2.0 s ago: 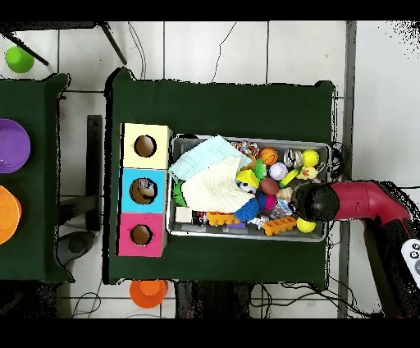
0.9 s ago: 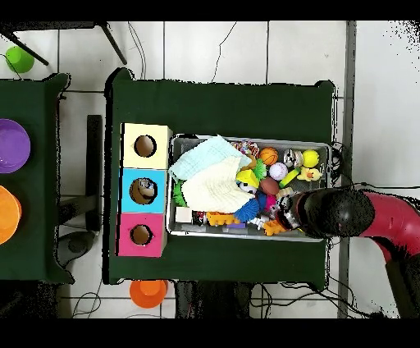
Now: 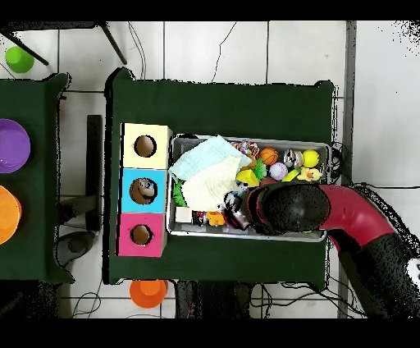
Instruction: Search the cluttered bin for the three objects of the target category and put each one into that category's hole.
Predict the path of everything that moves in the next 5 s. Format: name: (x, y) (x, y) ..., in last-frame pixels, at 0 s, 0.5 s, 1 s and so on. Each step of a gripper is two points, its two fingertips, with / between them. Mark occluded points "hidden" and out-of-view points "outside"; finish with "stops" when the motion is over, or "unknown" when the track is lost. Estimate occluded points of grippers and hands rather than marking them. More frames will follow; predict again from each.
crushed plastic bottle with blue label: (234, 200) (203, 193) (175, 185) (159, 182) (149, 184) (145, 187) stops
gripper: (230, 206)/(230, 206) (202, 199)/(202, 199) (170, 190)/(170, 190) (146, 190)/(146, 190) (136, 196)/(136, 196) (139, 204)/(139, 204) (142, 207)/(142, 207) (138, 206)/(138, 206) (133, 209)/(133, 209) stops

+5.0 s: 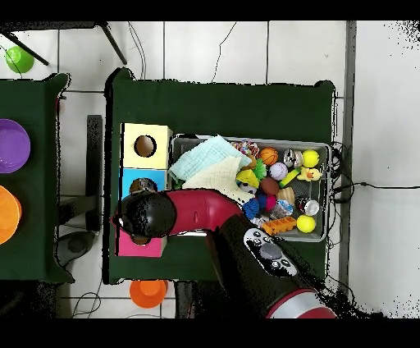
gripper: (133, 209)/(133, 209) (132, 211)/(134, 208) (128, 215)/(138, 204) (129, 215)/(139, 204) (147, 215)/(157, 205) (171, 213)/(181, 203) (222, 209)/(233, 201) (254, 214)/(265, 206) (260, 212)/(269, 204) (268, 205)/(277, 196) (276, 197)/(285, 188)

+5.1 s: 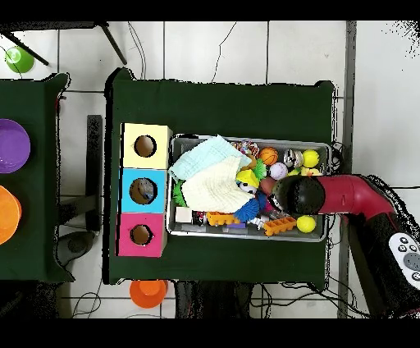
crushed plastic bottle with blue label: (282, 209) (282, 209) (282, 209) (282, 209) (282, 209) (281, 210) (281, 210) (284, 211) (287, 212) (289, 212) (290, 209)
gripper: (277, 196)/(286, 187) (276, 193)/(285, 184) (276, 197)/(283, 187) (286, 199)/(292, 188) (281, 201)/(287, 191) (278, 208)/(283, 197) (275, 211)/(280, 201) (278, 204)/(278, 204) (279, 204)/(279, 204) (285, 202)/(285, 202) (286, 201)/(286, 201)

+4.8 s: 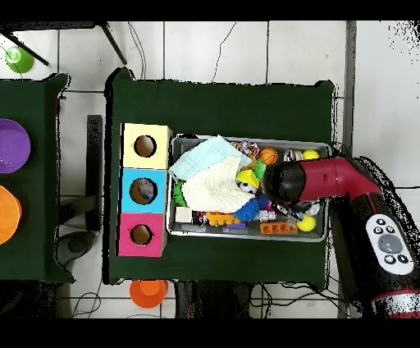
crushed plastic bottle with blue label: (292, 210) (287, 207) (270, 197) (251, 187) (211, 179) (167, 179) hidden hidden hidden hidden (144, 187)
gripper: (289, 202)/(289, 202) (279, 197)/(279, 197) (269, 185)/(269, 185) (250, 174)/(250, 173) (207, 164)/(207, 163) (164, 160)/(164, 160) (153, 170)/(153, 170) (156, 173)/(156, 173) (152, 173)/(152, 173) (145, 176)/(145, 176) (143, 182)/(143, 182)

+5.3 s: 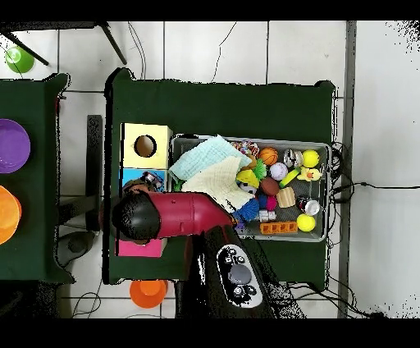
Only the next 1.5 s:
gripper: (143, 182)/(144, 181) (143, 186)/(153, 176) stops

